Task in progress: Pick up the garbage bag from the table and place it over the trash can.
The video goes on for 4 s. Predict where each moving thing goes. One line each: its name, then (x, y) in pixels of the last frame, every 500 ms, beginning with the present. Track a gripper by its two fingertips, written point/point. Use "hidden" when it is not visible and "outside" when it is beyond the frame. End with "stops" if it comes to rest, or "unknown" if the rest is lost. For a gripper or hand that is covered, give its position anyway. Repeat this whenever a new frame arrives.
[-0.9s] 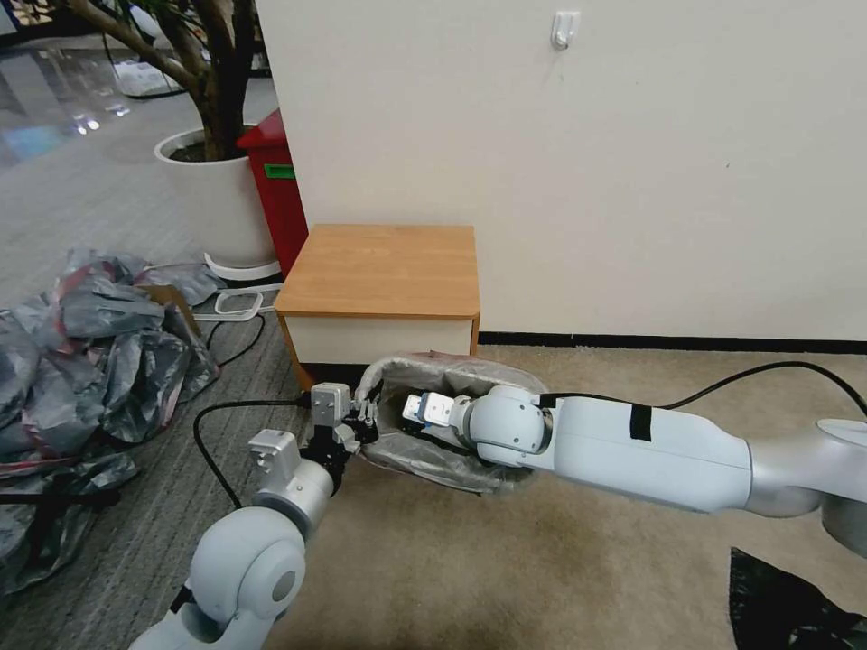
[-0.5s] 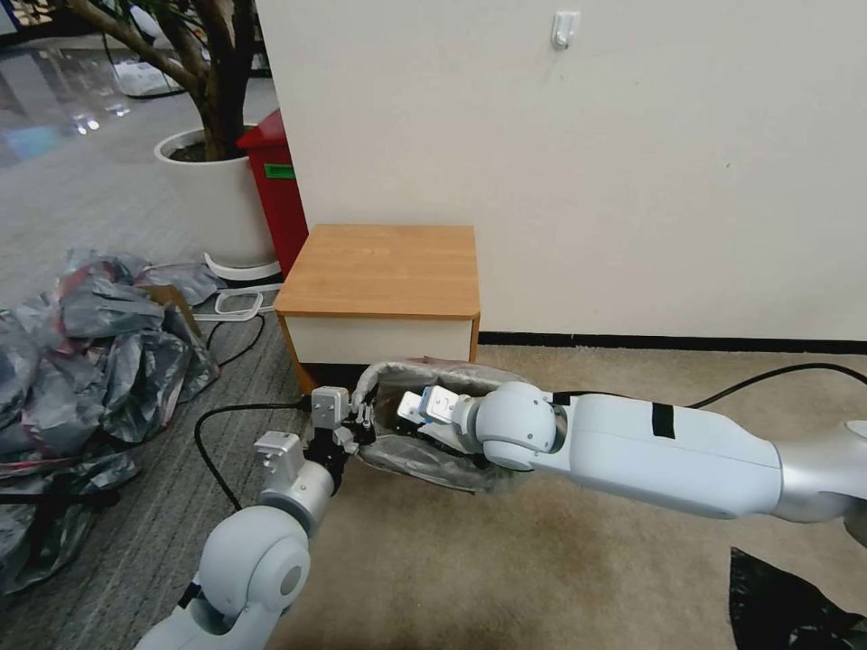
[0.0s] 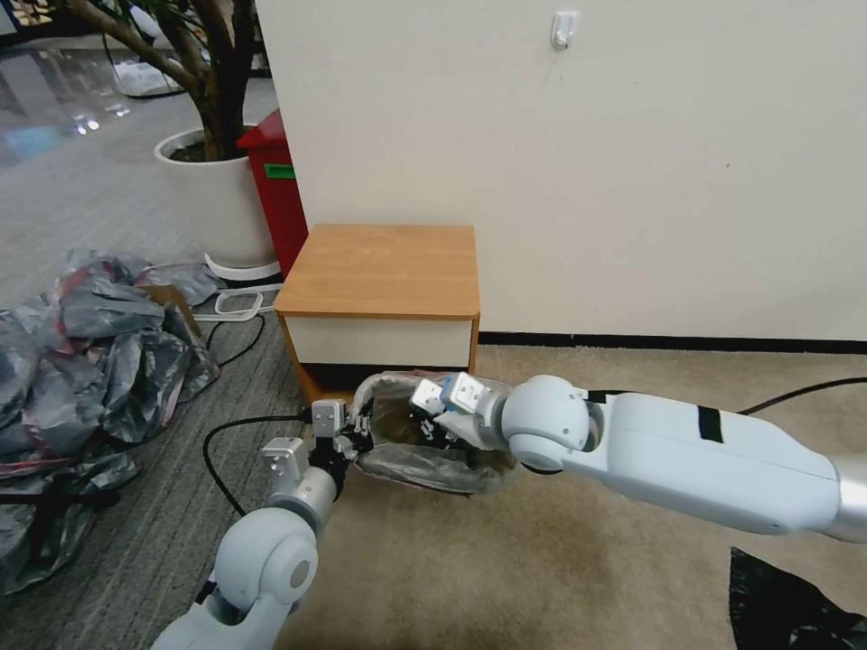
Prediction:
trash can lined with gray garbage bag: (438, 433) (438, 439) (445, 472) (452, 504) (455, 523) stops
robot's left gripper: (369, 399)/(372, 399) (368, 420)/(371, 419) (376, 458)/(379, 458) (387, 485)/(389, 484) (378, 495)/(396, 492) (357, 495)/(405, 488) (352, 493)/(406, 487) (289, 439)/(354, 440) (244, 404)/(314, 413)
robot's right gripper: (412, 416)/(412, 416) (441, 405)/(441, 406) (541, 353)/(520, 360) (617, 390)/(558, 396) (615, 389)/(552, 396) (615, 395)/(552, 401) (616, 399)/(553, 405) (626, 403)/(561, 405) (689, 451)/(618, 441)

